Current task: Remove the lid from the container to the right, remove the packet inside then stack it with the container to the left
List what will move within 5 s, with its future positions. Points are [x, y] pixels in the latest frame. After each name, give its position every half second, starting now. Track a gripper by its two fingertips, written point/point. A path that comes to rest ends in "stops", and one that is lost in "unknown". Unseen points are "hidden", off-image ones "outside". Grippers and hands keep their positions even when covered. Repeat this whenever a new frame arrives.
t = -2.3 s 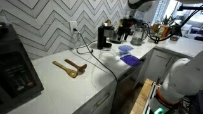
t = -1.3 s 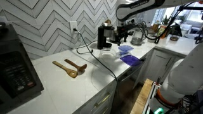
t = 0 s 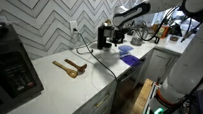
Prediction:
light blue lid: [126, 48] [126, 48] [126, 48] [126, 48] [126, 48] [127, 46] [128, 43] [130, 41] [135, 39] [140, 38] [142, 40]
gripper: [122, 43]/[116, 46] [122, 45]/[116, 48] [122, 47]/[117, 49] [121, 48]/[119, 49] [121, 49]/[119, 49] [120, 49]/[120, 49] [120, 47]/[120, 47] [123, 43]/[122, 43] [124, 42]/[123, 42] [135, 36]/[134, 36] [136, 38]/[135, 38]

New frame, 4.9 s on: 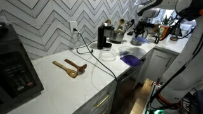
light blue lid: [142, 40] [139, 44] [137, 48] stops
gripper: [136, 37]/[136, 37] [134, 42]/[133, 41] [133, 44]/[132, 44] [132, 43]/[127, 42] [133, 41]/[125, 40] [132, 41]/[125, 40] [130, 45]/[124, 43] [128, 47]/[124, 46] [126, 49]/[123, 48] [126, 51]/[123, 50] [126, 52]/[123, 51]

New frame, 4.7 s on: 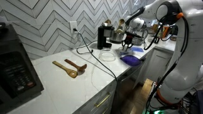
blue and black packet: [124, 53] [124, 53] [124, 53] [124, 53] [124, 52] [125, 48] [127, 43] [129, 39] [128, 39] [126, 46] [124, 48]
gripper: [126, 51]/[123, 51] [126, 53]/[122, 52] [125, 53]/[121, 52] [123, 53]/[123, 53] [123, 52]/[123, 52] [123, 48]/[123, 48] [126, 44]/[126, 44] [129, 39]/[129, 39] [128, 39]/[128, 39] [127, 43]/[125, 42] [131, 43]/[125, 42]

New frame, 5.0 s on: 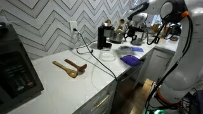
small clear container: [124, 51] [124, 51] [124, 51] [124, 51] [122, 50] [122, 46] [117, 47] [113, 48] [109, 49] [110, 51] [111, 53]
gripper: [131, 43]/[125, 42] [137, 45]/[129, 44] [135, 48]/[128, 48] [132, 51]/[128, 51] [129, 49]/[128, 49] [130, 45]/[129, 45] [127, 45]/[126, 45] [120, 48]/[119, 48] [117, 49]/[116, 49] [116, 51]/[115, 51] [120, 52]/[119, 52]

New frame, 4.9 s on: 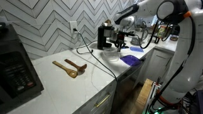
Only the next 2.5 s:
gripper: [120, 52]/[118, 52] [123, 51]/[122, 51] [121, 51]/[120, 51] [122, 48]/[117, 48] [125, 41]/[118, 40] [129, 33]/[122, 32]

